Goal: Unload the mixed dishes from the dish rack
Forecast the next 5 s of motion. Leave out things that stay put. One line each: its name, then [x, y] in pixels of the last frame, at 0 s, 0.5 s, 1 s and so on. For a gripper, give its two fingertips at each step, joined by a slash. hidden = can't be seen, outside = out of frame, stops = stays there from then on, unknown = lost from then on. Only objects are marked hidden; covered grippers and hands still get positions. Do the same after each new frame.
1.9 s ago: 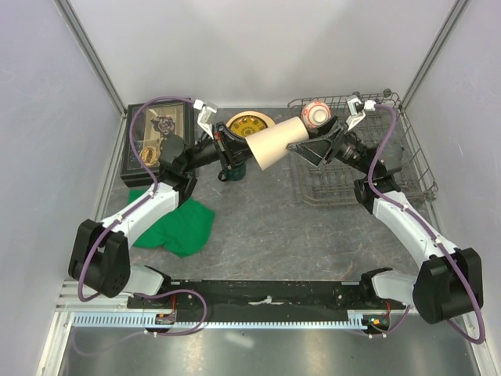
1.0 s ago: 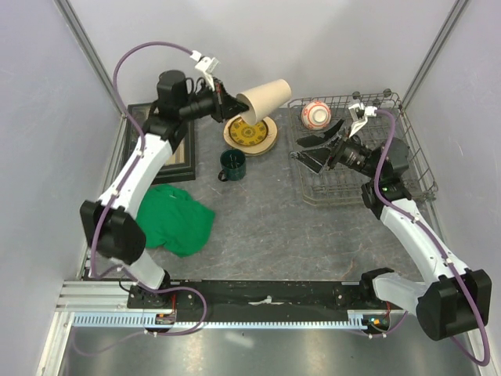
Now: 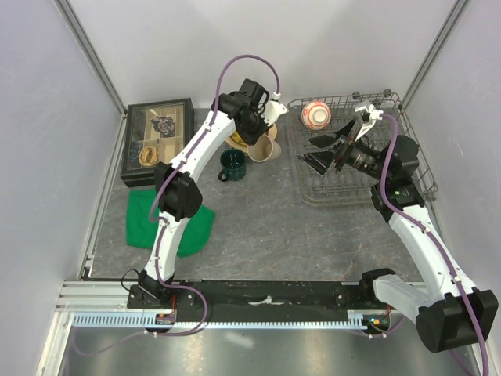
beige cup: [265, 149] [258, 156] [257, 160] [257, 163] [258, 164] [259, 162] [264, 162] [270, 161] stops
robot's left gripper: [253, 142]/[253, 142] [250, 148]/[250, 148] [250, 152]/[250, 152] [251, 152]/[252, 157] [250, 149]/[254, 159] [253, 144]/[257, 155] [256, 140]/[260, 152] [260, 140]/[264, 152] [261, 140]/[265, 152] [261, 142]/[266, 155] [262, 127]/[271, 147]
robot's right gripper: [298, 153]/[310, 139] [299, 153]/[310, 139] [299, 153]/[310, 139] [299, 153]/[311, 139] [300, 152]/[312, 138] [300, 152]/[312, 138] [300, 152]/[312, 138] [300, 151]/[312, 138] [301, 151]/[313, 138] [304, 148]/[319, 137] [311, 122]/[334, 117]

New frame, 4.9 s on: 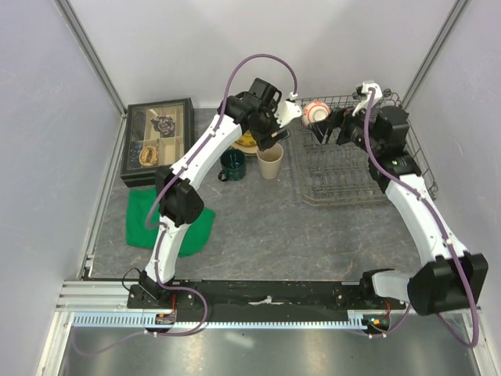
robot's left gripper: [262, 128]/[271, 147] [256, 127]/[269, 149] [248, 126]/[261, 147] [248, 126]/[262, 147] [248, 127]/[261, 148] [247, 130]/[261, 151] stops
robot's right gripper: [310, 125]/[332, 119] [314, 113]/[338, 111] [309, 115]/[332, 111] [310, 118]/[333, 112] [310, 116]/[331, 110] [312, 116]/[331, 111] [315, 115]/[332, 111] stops

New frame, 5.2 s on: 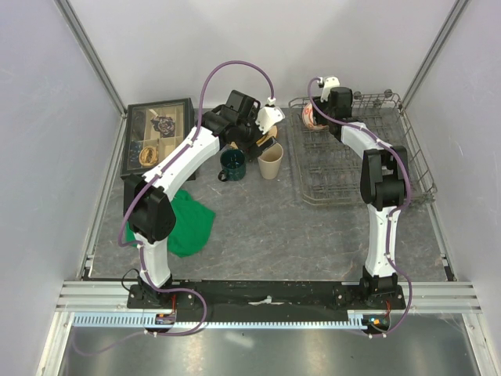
red and white patterned bowl: [316, 115] [315, 117] [318, 117] [322, 122] [325, 130] [326, 127] [325, 124] [324, 118] stops
robot's left gripper: [247, 134]/[260, 154] [247, 134]/[260, 155] [247, 133]/[260, 154] [250, 129]/[264, 150] [264, 124]/[278, 144] [276, 122]/[290, 139] [284, 122]/[298, 133] [288, 119]/[299, 128] [296, 112]/[306, 120] [309, 116]/[317, 123] [317, 107]/[324, 113]
robot's right gripper: [315, 116]/[328, 113] [314, 117]/[327, 114] [316, 115]/[328, 112] [320, 113]/[333, 110] [326, 121]/[338, 121] [334, 116]/[343, 119] [332, 119]/[337, 124] [334, 108]/[335, 114] [336, 106]/[334, 111] [337, 106]/[333, 112] [333, 110]/[330, 117]

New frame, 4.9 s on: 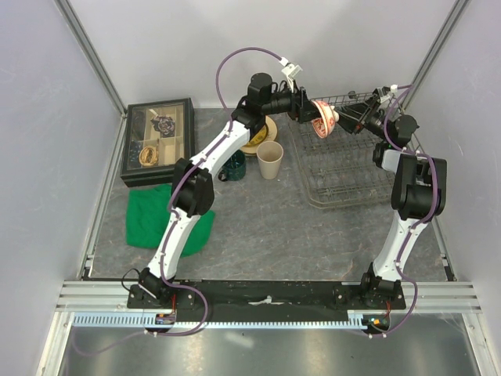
red and white patterned bowl: [324, 118] [323, 119] [323, 119] [324, 120] [325, 119] [324, 120] [322, 122] [320, 124] [295, 122] [260, 154] [238, 184]
robot's left gripper: [317, 107]/[325, 114] [319, 108]/[323, 112] [319, 110]/[321, 111] [319, 113]/[321, 114] [319, 115]/[320, 116] [318, 118]/[318, 119] [321, 125]/[322, 125] [315, 121]/[315, 121] [292, 115]/[292, 116] [254, 144]/[255, 144] [231, 173]/[231, 174]
robot's right gripper: [334, 110]/[331, 116] [333, 111]/[330, 118] [333, 111]/[329, 119] [334, 111]/[329, 120] [334, 110]/[329, 120] [333, 111]/[328, 121] [327, 111]/[320, 125] [328, 111]/[320, 127] [332, 110]/[323, 127] [329, 111]/[326, 122] [328, 114]/[339, 120]

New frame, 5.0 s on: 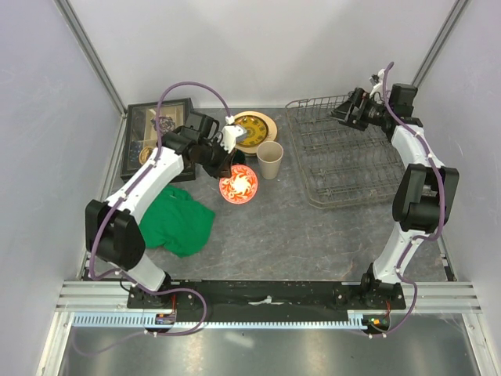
red and white patterned bowl: [238, 184] [241, 192] [250, 191] stops
robot's left gripper: [230, 174]/[230, 175] [232, 185]/[233, 185] [241, 183]/[242, 183] [242, 184]/[243, 185] [241, 184]/[242, 185] [242, 185]/[242, 185] [242, 185]/[243, 186] [242, 185]/[243, 186] [241, 184]/[243, 187] [238, 181]/[245, 188] [236, 165]/[247, 176]
robot's right gripper: [328, 116]/[339, 121] [328, 129]/[342, 134] [328, 131]/[341, 137] [328, 132]/[341, 138] [330, 133]/[343, 138] [331, 133]/[344, 139] stops

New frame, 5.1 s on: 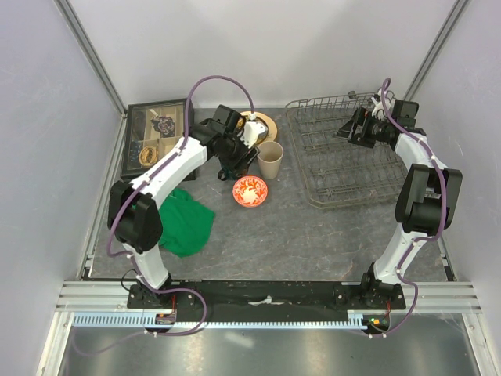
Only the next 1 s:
robot's left gripper: [236, 161]/[246, 173] [206, 125]/[227, 137] [182, 111]/[208, 120]
robot's right gripper: [335, 135]/[349, 140] [356, 116]/[379, 116] [355, 105]/[385, 101]

